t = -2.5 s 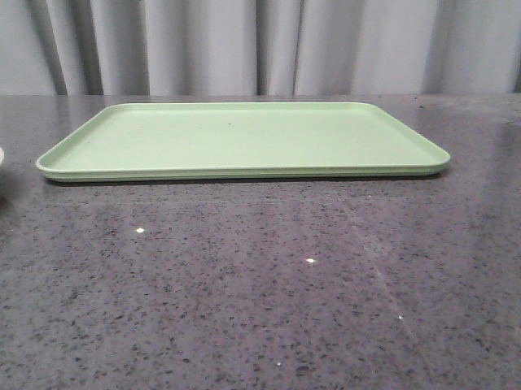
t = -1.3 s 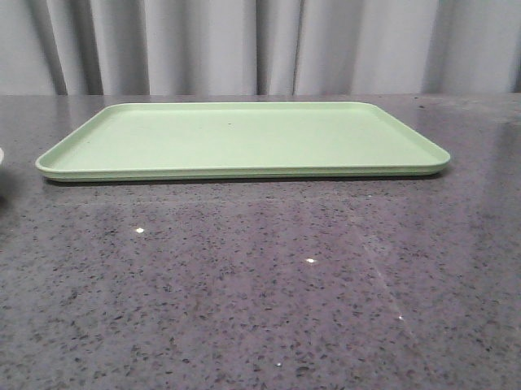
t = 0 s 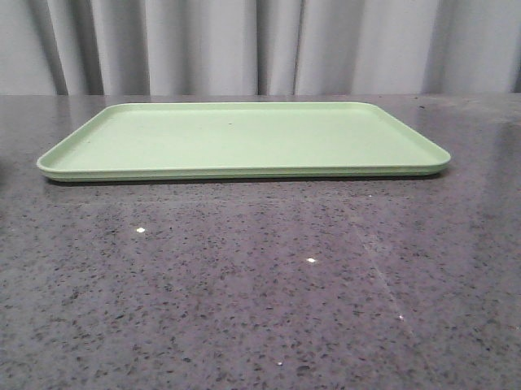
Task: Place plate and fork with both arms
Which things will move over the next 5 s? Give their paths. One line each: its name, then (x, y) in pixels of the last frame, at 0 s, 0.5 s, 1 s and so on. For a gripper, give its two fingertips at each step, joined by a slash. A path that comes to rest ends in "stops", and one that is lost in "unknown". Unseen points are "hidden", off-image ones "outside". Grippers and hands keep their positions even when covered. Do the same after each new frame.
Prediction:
pale pink plate: hidden hidden (221, 59) (229, 94) (236, 123) (236, 128) stops
yellow fork: hidden hidden (250, 54) (256, 90) (260, 121) (260, 125) stops
light blue spoon: hidden hidden (208, 59) (216, 93) (221, 122) stops
robot's left gripper: outside outside (73, 46)/(75, 45) (157, 109)/(159, 108) (157, 126)/(162, 122) (142, 111)/(155, 103) (38, 28)/(54, 20) outside stops
robot's right gripper: outside outside outside outside outside outside outside outside outside outside/(328, 7) (246, 89)/(294, 92)

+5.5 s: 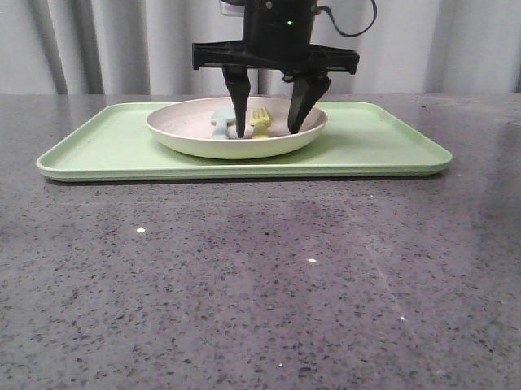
yellow fork: (260, 125) (265, 124) (269, 124) (307, 111) (352, 97) (369, 105) (359, 126) (355, 134) stops
robot's right gripper: (248, 126)/(289, 127) (261, 132)/(276, 132) (261, 128)/(276, 128) (296, 78)/(303, 79) (358, 70)/(366, 70) (365, 104)/(373, 104) (356, 103)/(384, 103) (398, 65)/(432, 65) (498, 41)/outside outside outside

